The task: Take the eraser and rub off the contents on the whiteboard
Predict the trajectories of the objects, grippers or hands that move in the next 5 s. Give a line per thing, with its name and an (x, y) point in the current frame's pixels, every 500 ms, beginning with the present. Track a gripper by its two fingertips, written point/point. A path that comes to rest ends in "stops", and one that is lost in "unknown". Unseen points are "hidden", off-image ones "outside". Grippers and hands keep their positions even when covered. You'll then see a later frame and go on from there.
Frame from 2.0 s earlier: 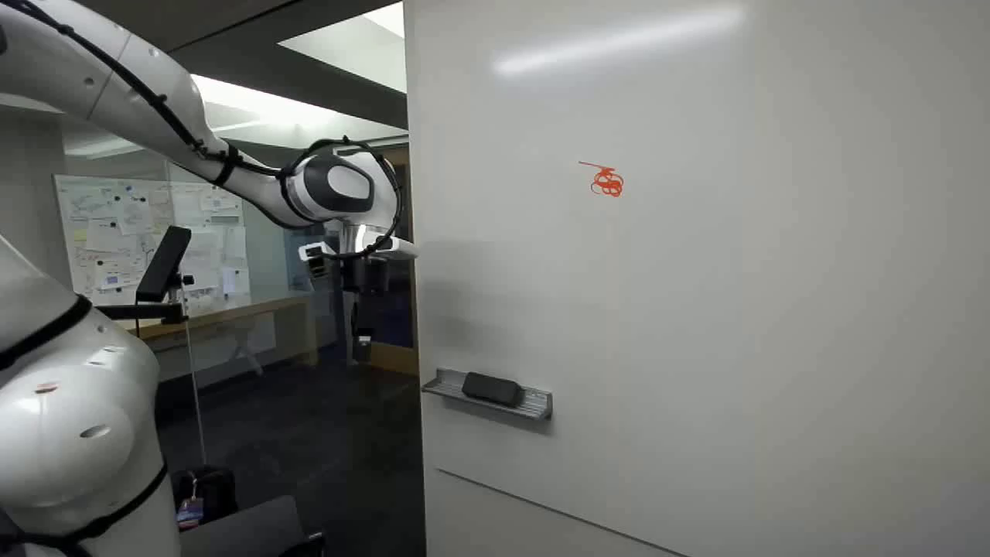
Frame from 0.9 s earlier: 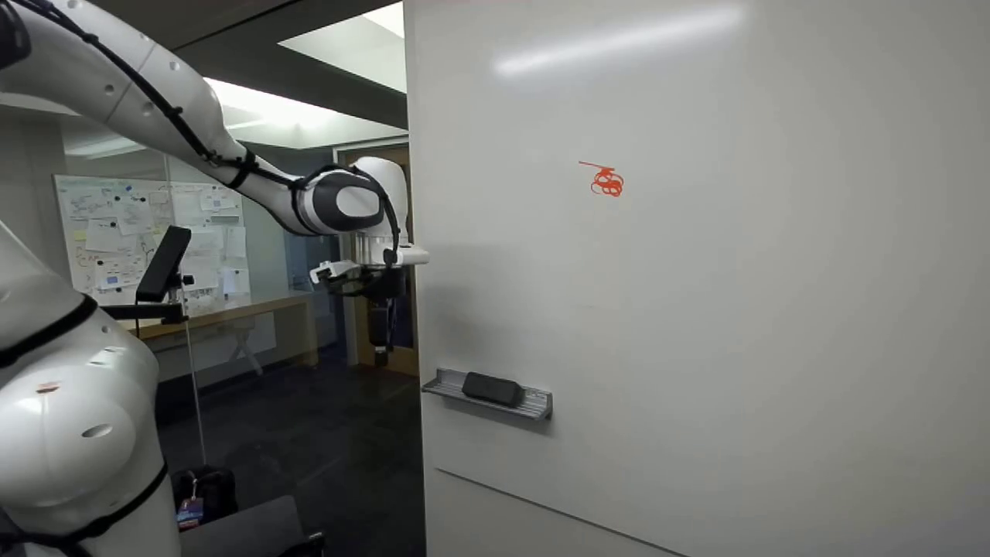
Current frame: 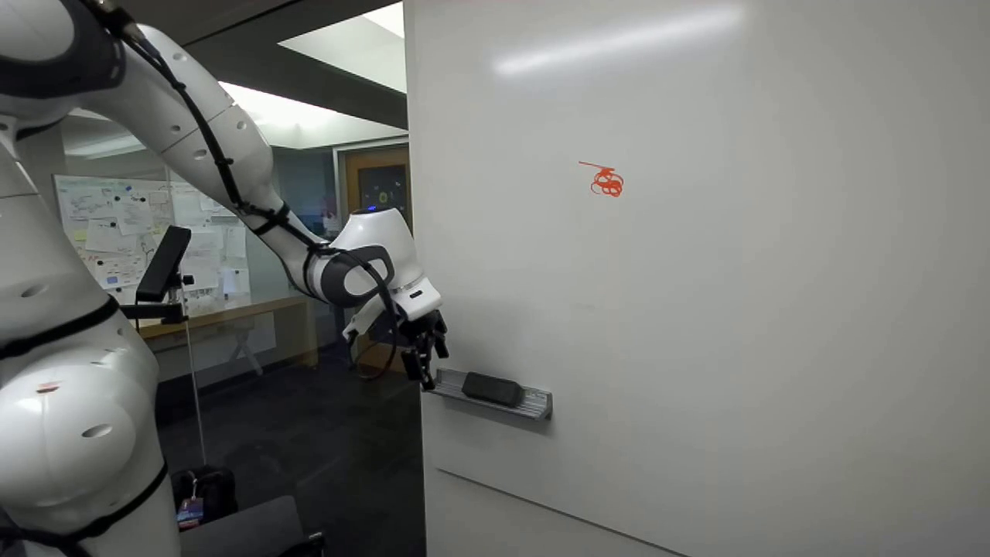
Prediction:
gripper: (432, 386)/(444, 356) (437, 385)/(450, 354) (440, 384)/(458, 351) (440, 372)/(457, 338) (449, 379)/(465, 344) (451, 386)/(468, 351) (453, 395)/(471, 359) (448, 397)/(461, 360) (452, 394)/(459, 358) (456, 396)/(466, 359) (459, 399)/(472, 362)

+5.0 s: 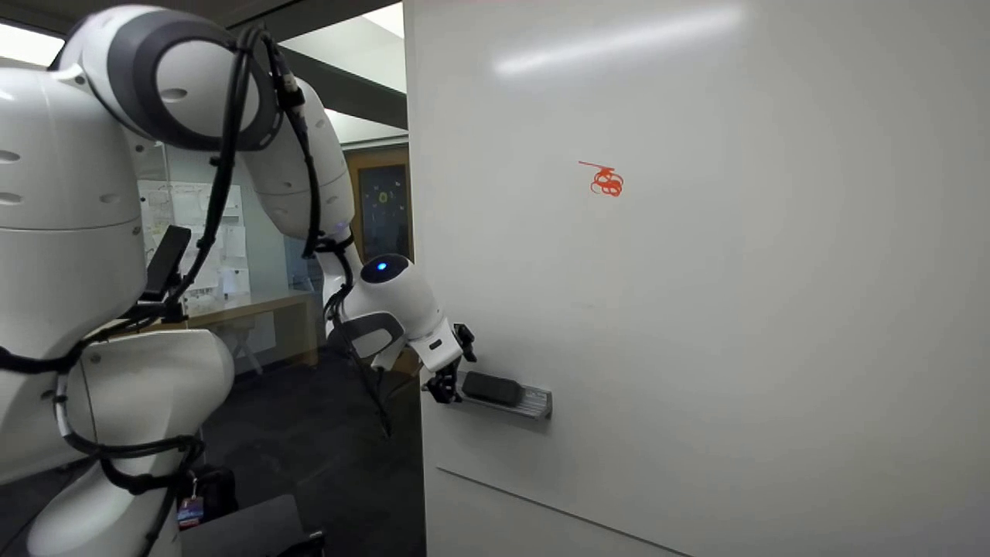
black whiteboard eraser: (492, 390) (492, 390) (492, 390) (492, 390) (492, 390) (493, 390) (493, 382) (493, 367) (505, 338) (540, 306) (582, 258)
gripper: (459, 399)/(472, 362) (472, 397)/(484, 360) (479, 400)/(492, 364) (485, 397)/(497, 362) (488, 400)/(498, 372) (491, 399)/(498, 379) (491, 399)/(498, 379) (490, 383)/(498, 364) (500, 348)/(507, 328) (534, 319)/(540, 298) (583, 274)/(588, 251)

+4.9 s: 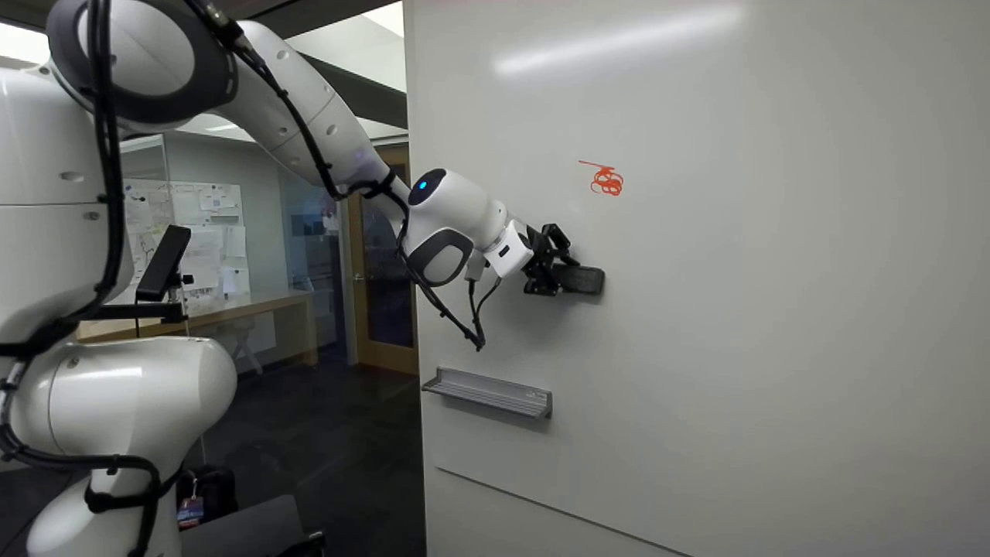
black whiteboard eraser: (572, 278) (602, 202) (558, 150) (537, 179) (557, 172) (583, 164) (603, 166) (616, 166) (623, 169) (622, 174) (616, 188)
gripper: (570, 290)/(575, 267) (601, 212)/(605, 186) (556, 165)/(558, 136) (535, 194)/(538, 166) (555, 185)/(558, 157) (578, 178)/(582, 151) (600, 180)/(604, 153) (613, 180)/(617, 154) (619, 184)/(624, 157) (619, 187)/(624, 161) (610, 208)/(616, 183)

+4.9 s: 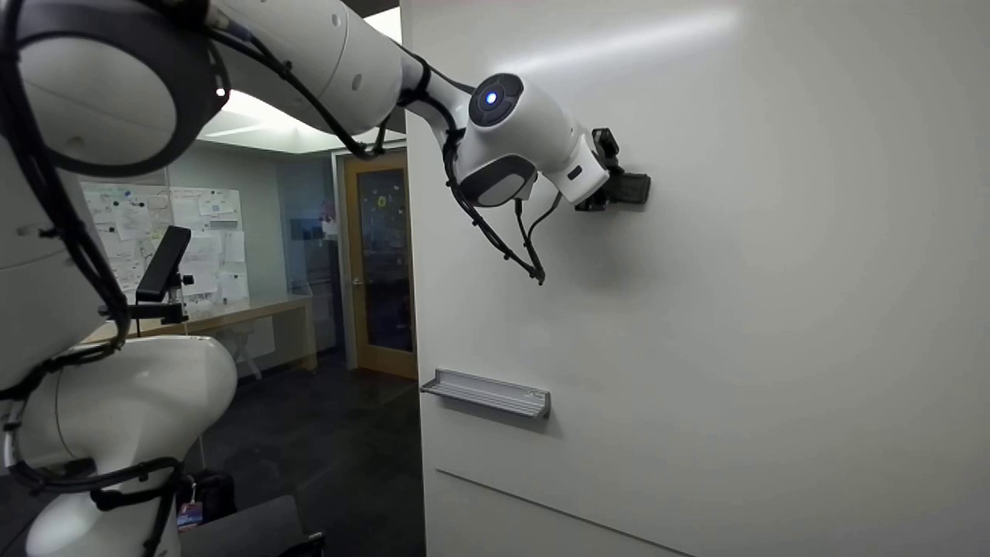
black whiteboard eraser: (617, 186) (613, 195) (607, 197) (599, 179) (591, 161) (573, 154) (551, 172) (532, 203) (508, 243) (490, 285) (480, 307)
gripper: (613, 201)/(619, 175) (606, 218)/(611, 193) (605, 214)/(609, 189) (597, 196)/(598, 170) (590, 175)/(589, 150) (577, 166)/(575, 141) (550, 180)/(550, 158) (533, 212)/(535, 192) (509, 252)/(515, 232) (486, 295)/(494, 276) (476, 325)/(484, 305)

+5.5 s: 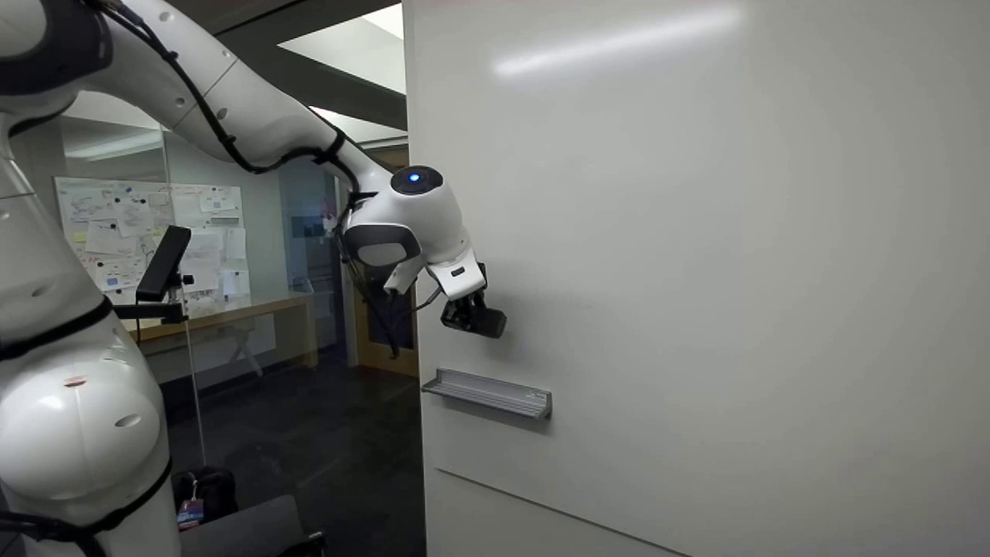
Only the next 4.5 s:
black whiteboard eraser: (475, 319) (467, 335) (465, 358) (469, 375) (477, 384) (489, 381) (490, 386) stops
gripper: (473, 330)/(482, 310) (463, 344)/(472, 324) (463, 370)/(472, 351) (464, 385)/(472, 366) (475, 396)/(483, 377) (487, 392)/(494, 374) (488, 394)/(495, 374) (484, 397)/(497, 363) (483, 390)/(495, 355) (474, 379)/(484, 344)

